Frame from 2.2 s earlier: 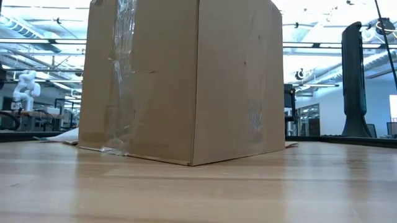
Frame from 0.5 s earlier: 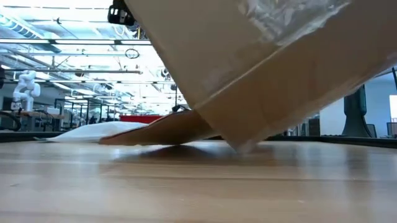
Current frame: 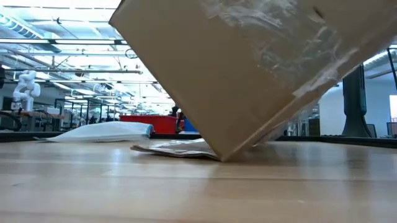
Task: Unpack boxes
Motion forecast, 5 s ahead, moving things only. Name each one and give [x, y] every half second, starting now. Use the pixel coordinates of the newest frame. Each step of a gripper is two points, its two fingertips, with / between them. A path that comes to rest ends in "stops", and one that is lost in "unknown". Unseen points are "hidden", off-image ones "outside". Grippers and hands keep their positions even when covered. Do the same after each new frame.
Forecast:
brown cardboard box: [248, 45] [248, 45] [247, 46] [248, 53] [256, 50] [252, 51] [237, 67] [232, 70] [233, 69] [244, 69] [244, 70]

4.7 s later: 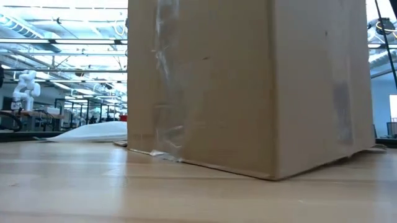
brown cardboard box: [251, 68] [239, 72] [236, 70] [233, 67] [228, 74] [222, 76] [220, 77] [220, 77] [210, 75] [203, 73] [203, 73]
right gripper: outside outside outside outside outside outside [298, 4]/[308, 11] [299, 21]/[306, 30] [288, 17]/[292, 24] [271, 3]/[275, 7] [273, 0]/[277, 2]

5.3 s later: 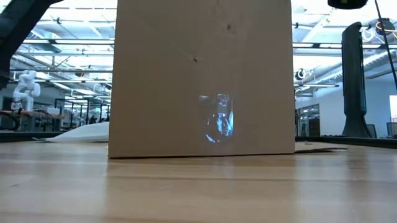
brown cardboard box: [203, 73] [205, 72] [178, 72] [164, 68] [162, 64] [160, 59] [140, 62] [119, 64] [101, 64] [103, 63] [99, 63]
right gripper: [285, 0]/[289, 0] [280, 9]/[283, 14] [261, 6]/[264, 10] [269, 6]/[272, 9] [261, 6]/[265, 9] [253, 6]/[257, 10] [245, 9]/[249, 13] [237, 12]/[241, 17] [225, 20]/[229, 27] [205, 14]/[208, 19] [188, 15]/[191, 20]

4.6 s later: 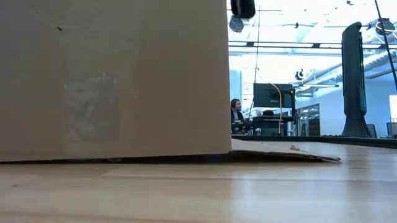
brown cardboard box: [104, 63] [98, 63] [102, 63] [127, 60] [145, 60] [156, 64] [169, 64] [182, 66] [191, 68] [195, 69] [203, 71]
white padded mailer: hidden hidden hidden hidden [100, 132] hidden hidden [87, 133] stops
right gripper: [201, 12]/[204, 17] [184, 15]/[187, 20] [194, 24]/[197, 29] [208, 24]/[211, 28] outside outside outside outside outside outside outside

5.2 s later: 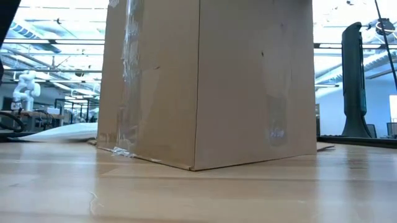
brown cardboard box: [208, 72] [200, 71] [195, 71] [194, 71] [195, 71] [197, 72] stops

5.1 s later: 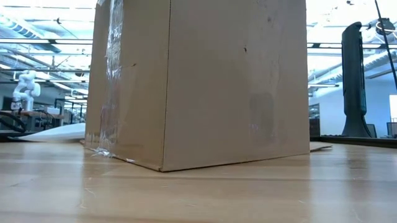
brown cardboard box: [199, 72] [227, 72] [267, 71] [260, 70] [253, 70] [247, 70] [243, 71] [232, 71] [197, 72] [177, 73] [177, 73]
left gripper: outside [128, 46]/[132, 45] [140, 55]/[144, 53] outside outside outside outside outside outside outside outside

